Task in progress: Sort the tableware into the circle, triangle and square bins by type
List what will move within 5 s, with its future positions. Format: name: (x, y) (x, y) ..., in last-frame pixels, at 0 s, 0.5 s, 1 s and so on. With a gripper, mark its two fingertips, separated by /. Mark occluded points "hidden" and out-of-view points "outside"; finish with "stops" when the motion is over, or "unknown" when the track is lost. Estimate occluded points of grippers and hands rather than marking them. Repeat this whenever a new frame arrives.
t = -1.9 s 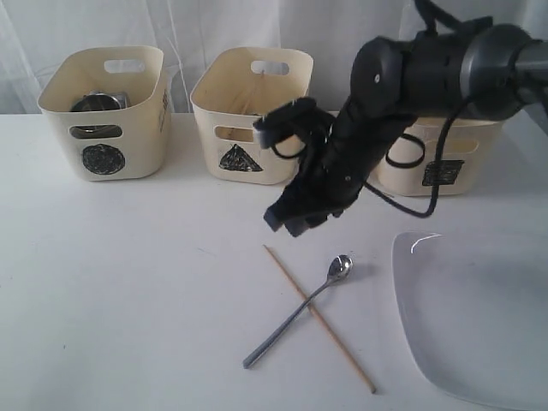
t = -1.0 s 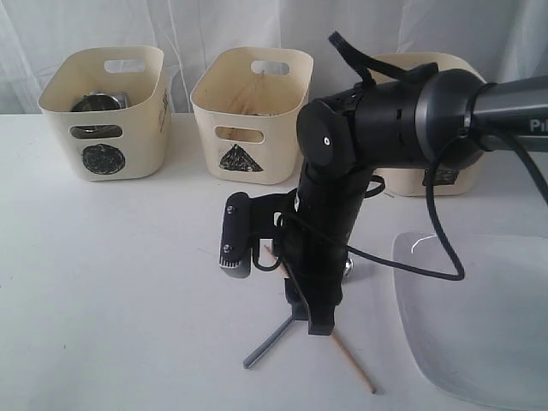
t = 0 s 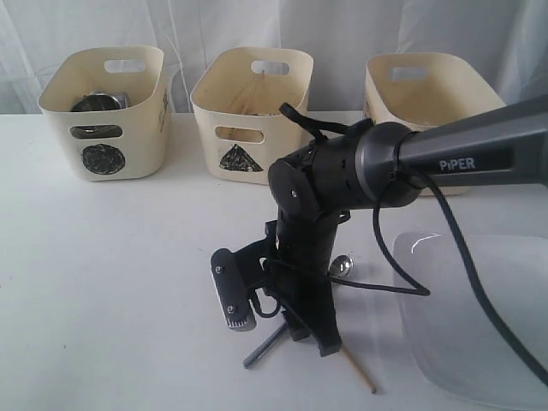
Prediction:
long metal spoon: (301, 309) (290, 261) (280, 213) (270, 165) (335, 77) (300, 41) hidden hidden hidden hidden hidden
wooden chopstick: (319, 319) (319, 319) (319, 319) (319, 319) (319, 319) (319, 319) (319, 319) (319, 319) (319, 319) (316, 314) (302, 230)
robot's right gripper: (299, 336)/(283, 299) (302, 347)/(292, 321) (262, 319)/(262, 315) (250, 155)/(253, 153) (332, 64)/(335, 65) (304, 23)/(306, 25) (274, 29)/(303, 40) (282, 150)/(303, 139) (292, 291)/(317, 265) (279, 310)/(306, 284) (260, 210)/(264, 209)

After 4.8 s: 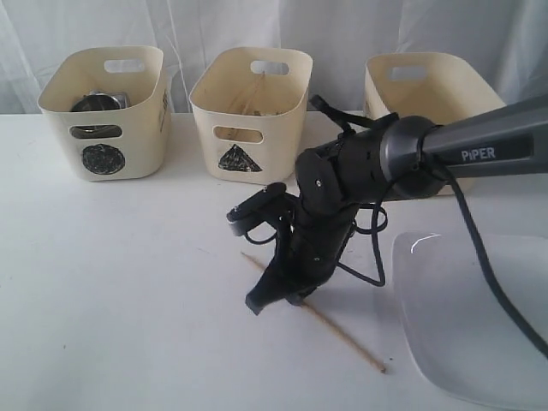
wooden chopstick: (313, 312) (286, 107) (298, 46) (280, 74) (248, 106) stops
white square plate: (485, 319) (485, 319) (485, 319) (485, 319) (485, 319) (485, 319) (485, 319) (484, 317) (478, 296) (471, 276) (456, 122)
robot's right gripper: (290, 298)/(293, 295) (283, 95)/(287, 96) (306, 15)/(310, 17) (284, 28)/(298, 36) (309, 109)/(336, 104) (418, 313)/(449, 270) (417, 396)/(443, 341) outside/(446, 358) (441, 385)/(448, 366) (438, 292)/(442, 288) (451, 129)/(456, 125)

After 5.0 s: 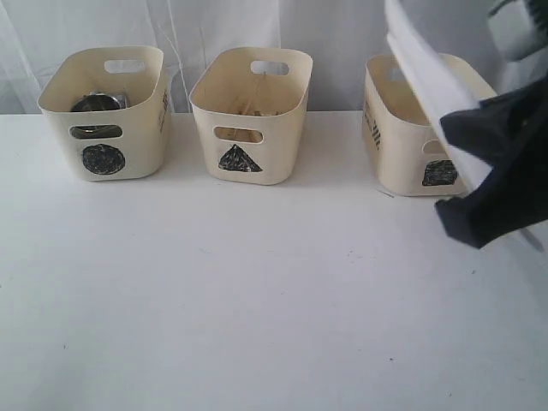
white square plate: (456, 122) (505, 53) (453, 38) (424, 34) (416, 67) (413, 79) (409, 91) (407, 101) stops
robot's right gripper: (451, 129)/(456, 125) (489, 2)/outside outside outside (377, 10)/(380, 9) (369, 12)/(391, 4) (452, 58)/(453, 58) outside outside outside outside

